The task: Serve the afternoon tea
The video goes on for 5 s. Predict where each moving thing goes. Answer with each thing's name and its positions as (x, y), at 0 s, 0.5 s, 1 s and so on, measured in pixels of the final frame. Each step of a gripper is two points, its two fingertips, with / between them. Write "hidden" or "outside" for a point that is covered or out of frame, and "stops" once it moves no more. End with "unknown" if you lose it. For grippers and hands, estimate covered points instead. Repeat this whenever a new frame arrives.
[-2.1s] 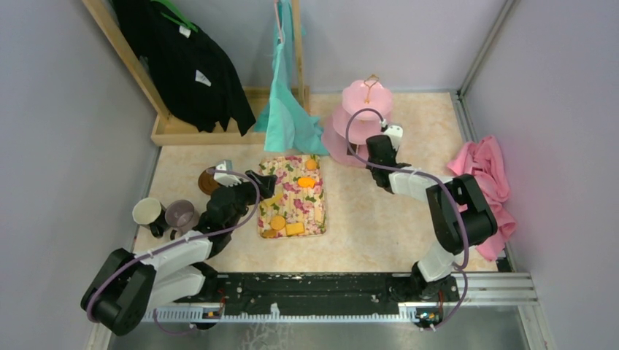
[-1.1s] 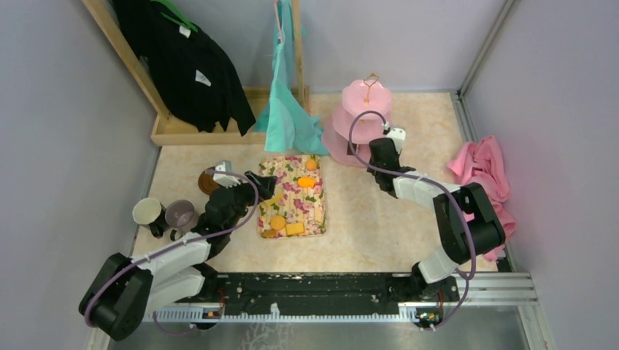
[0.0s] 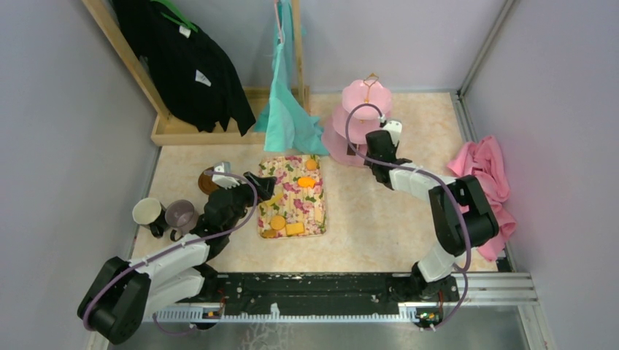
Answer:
robot's right gripper: (372, 156)/(381, 158) (372, 154)/(382, 156) (372, 158)/(384, 161) (375, 166)/(385, 169) (380, 172)/(382, 172) (382, 174)/(382, 174) (382, 177)/(382, 177) (361, 193)/(361, 193) (348, 201)/(360, 201) (349, 207)/(366, 206) (341, 209)/(357, 207)

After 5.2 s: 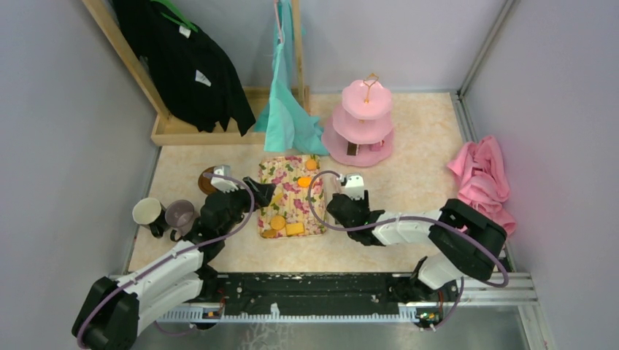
robot's left gripper: (255, 189)/(274, 184) (253, 188)/(272, 183) (251, 187)/(271, 182) (257, 187)/(274, 182) (245, 186)/(261, 176) (236, 187)/(248, 174) (235, 189)/(247, 176) stops
robot's right gripper: (341, 209)/(356, 207) (345, 207)/(349, 206) (348, 207)/(352, 206) (339, 206)/(343, 205) (312, 218)/(315, 217) (279, 225)/(282, 223) (266, 224)/(270, 222) (272, 221)/(276, 220) (284, 224)/(287, 223) (291, 225)/(294, 223) (293, 225)/(297, 223)

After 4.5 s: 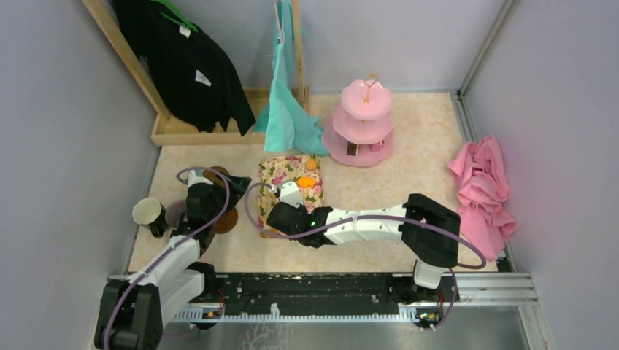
robot's right gripper: (291, 225)/(295, 223) (295, 225)/(299, 223) (311, 224)/(315, 221) (310, 224)/(315, 220) (312, 223)/(319, 218) (309, 221)/(316, 216) (306, 216)/(312, 211) (304, 216)/(310, 211) (302, 213)/(306, 209) (305, 197)/(310, 195) (324, 194)/(330, 193)

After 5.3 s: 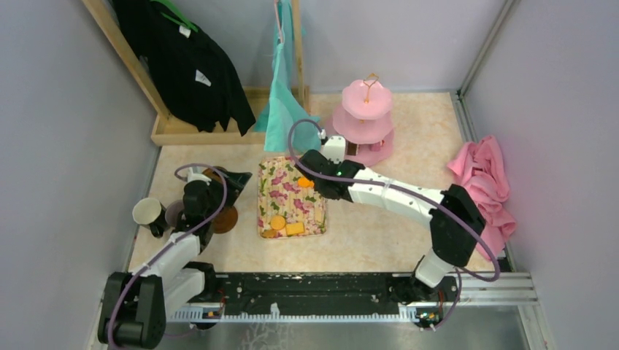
robot's right gripper: (324, 181)/(329, 182) (327, 174)/(332, 175) (328, 166)/(333, 168) (327, 157)/(331, 159) (328, 152)/(333, 153) (328, 152)/(332, 154) (325, 152)/(332, 154) (326, 154)/(334, 156) (322, 154)/(331, 156) (324, 159)/(333, 161) (325, 159)/(334, 161)

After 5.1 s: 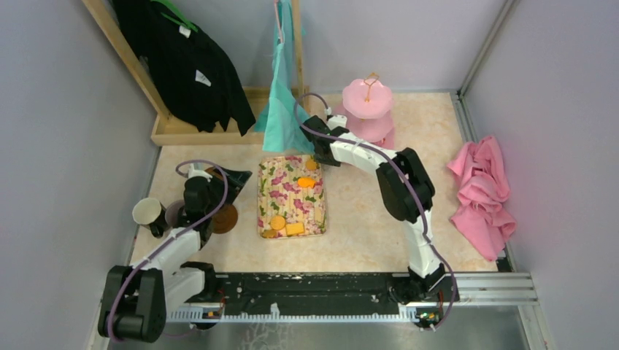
robot's right gripper: (325, 160)/(334, 162) (326, 161)/(332, 162) (328, 166)/(332, 167) (330, 169)/(331, 169) (331, 167)/(331, 167) (331, 172)/(331, 172) (330, 189)/(330, 189) (329, 215)/(329, 215) (325, 223)/(325, 223) (327, 222)/(331, 219) (326, 213)/(334, 208)

